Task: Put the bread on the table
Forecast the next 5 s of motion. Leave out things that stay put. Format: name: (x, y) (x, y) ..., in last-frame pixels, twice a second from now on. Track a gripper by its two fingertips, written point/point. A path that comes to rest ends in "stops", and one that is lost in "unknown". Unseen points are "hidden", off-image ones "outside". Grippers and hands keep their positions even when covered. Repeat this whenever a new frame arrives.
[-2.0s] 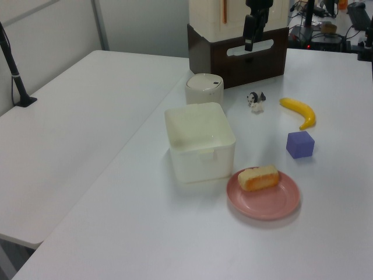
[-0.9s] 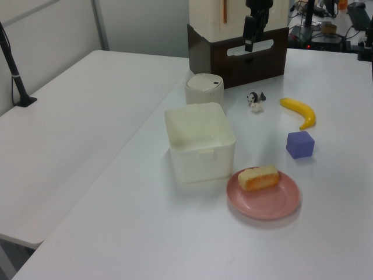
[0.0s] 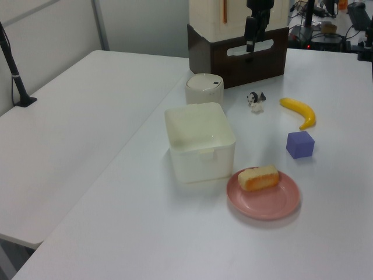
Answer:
gripper: (260, 42)/(251, 52) (260, 42)/(251, 52) (265, 63)/(262, 76) (266, 84)/(274, 97) (248, 129)/(255, 148) (253, 149)/(261, 170) (256, 155)/(266, 176) (256, 154)/(266, 176) (259, 163)/(270, 185) (262, 168)/(270, 186) (263, 173)/(266, 178)

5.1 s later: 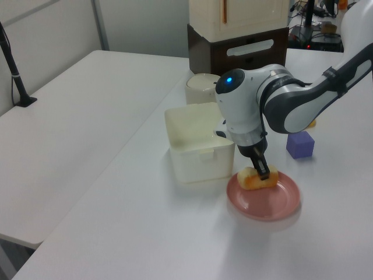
toy bread loaf: (258, 177) (249, 152) (251, 116) (254, 99) (260, 83) (261, 93) (272, 115) (284, 112) stops
gripper: (263, 173)/(265, 178) (250, 146)/(252, 151) (256, 113)/(258, 117) (259, 95)/(259, 100) (266, 81)/(266, 84) (264, 83)/(263, 88) (262, 69)/(259, 84) (261, 63)/(257, 78) (258, 51)/(251, 65) (256, 49)/(246, 59) (255, 46)/(244, 56)

